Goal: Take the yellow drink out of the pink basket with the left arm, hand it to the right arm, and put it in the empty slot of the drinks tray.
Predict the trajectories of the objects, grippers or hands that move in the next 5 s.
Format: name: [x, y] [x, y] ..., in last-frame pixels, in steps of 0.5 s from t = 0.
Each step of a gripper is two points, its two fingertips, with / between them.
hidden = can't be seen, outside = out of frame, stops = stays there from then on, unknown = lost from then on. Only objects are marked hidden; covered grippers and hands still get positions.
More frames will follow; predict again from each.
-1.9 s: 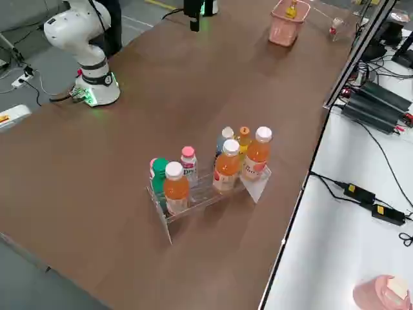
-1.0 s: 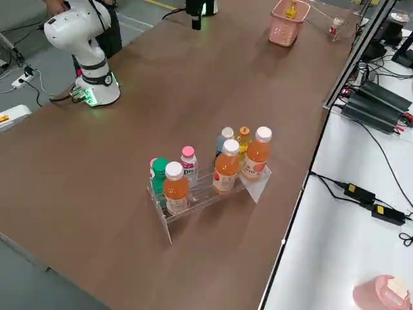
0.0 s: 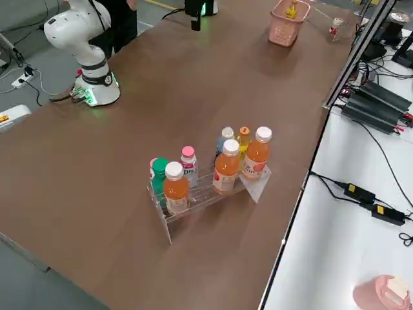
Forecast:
robot's left gripper: outside outside [313, 7]/[315, 3] [309, 13]/[311, 8] [303, 17]/[305, 12] [302, 14]/[304, 10] stops

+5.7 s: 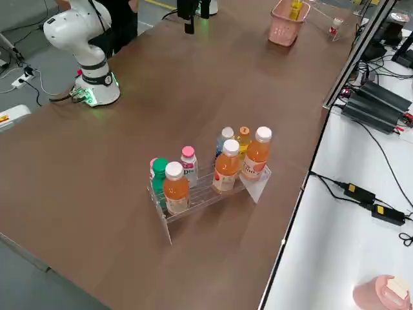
yellow drink bottle: [295, 10] [300, 5] [295, 3] [291, 1] [285, 1] [274, 7] [263, 13] [260, 32] [258, 44] [258, 52] [257, 60]
robot's left gripper: [308, 5]/[309, 4] outside outside outside outside outside outside [272, 21]/[273, 19] [267, 34]/[269, 32] [266, 42]/[267, 39] [266, 48]/[266, 46]
robot's right gripper: [191, 33]/[205, 20] [191, 33]/[205, 20] [192, 32]/[206, 18] [186, 29]/[203, 16] [187, 29]/[203, 16] [191, 28]/[205, 15] [193, 29]/[207, 16] [192, 34]/[207, 21] [199, 48]/[213, 34] [202, 49]/[216, 36] [208, 55]/[220, 41]

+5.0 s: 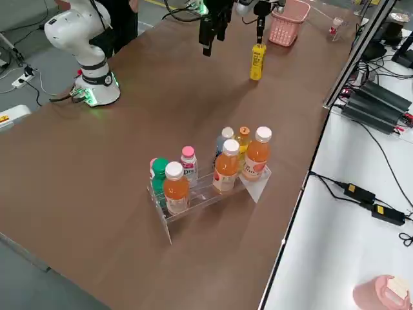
yellow drink bottle: [257, 60] [258, 61] [259, 62] [260, 63] [260, 63] [260, 63] [260, 63] [260, 63] [260, 63] [253, 62] [246, 60]
robot's left gripper: [266, 48]/[266, 46] [267, 53]/[267, 50] [274, 38]/[275, 30] outside outside outside outside outside outside stops
robot's right gripper: [208, 55]/[220, 41] [210, 55]/[222, 41] [214, 57]/[226, 44] [246, 42]/[254, 29] [269, 38]/[274, 26] [267, 44]/[274, 34] [265, 47]/[270, 39] [263, 51]/[267, 44] [264, 51]/[266, 47] [264, 52]/[266, 49] [268, 34]/[272, 31]

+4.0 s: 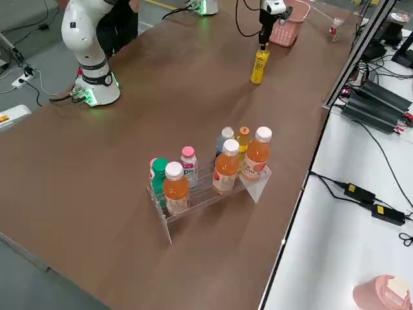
yellow drink bottle: [260, 63] [253, 62] [246, 60] [239, 59] [216, 83] [204, 106] [207, 125] [207, 138] [207, 146] [208, 154] [208, 160]
robot's right gripper: [264, 51]/[266, 47] [264, 52]/[266, 49] [268, 34]/[272, 31] [243, 38]/[249, 35] [221, 61]/[229, 58] [203, 79]/[213, 77] [205, 104]/[215, 101] [205, 118]/[215, 114] [205, 128]/[214, 124] [207, 140]/[217, 136] [209, 141]/[218, 137]

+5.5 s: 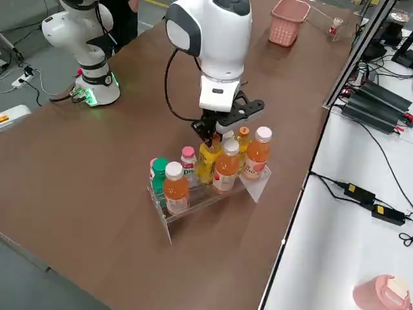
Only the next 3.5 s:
robot's right gripper: [209, 144]/[218, 139] [211, 146]/[220, 142] [210, 149]/[218, 144] [209, 150]/[221, 144] [207, 147]/[228, 136] [211, 103]/[234, 90] [222, 43]/[237, 31] [216, 47]/[231, 35]

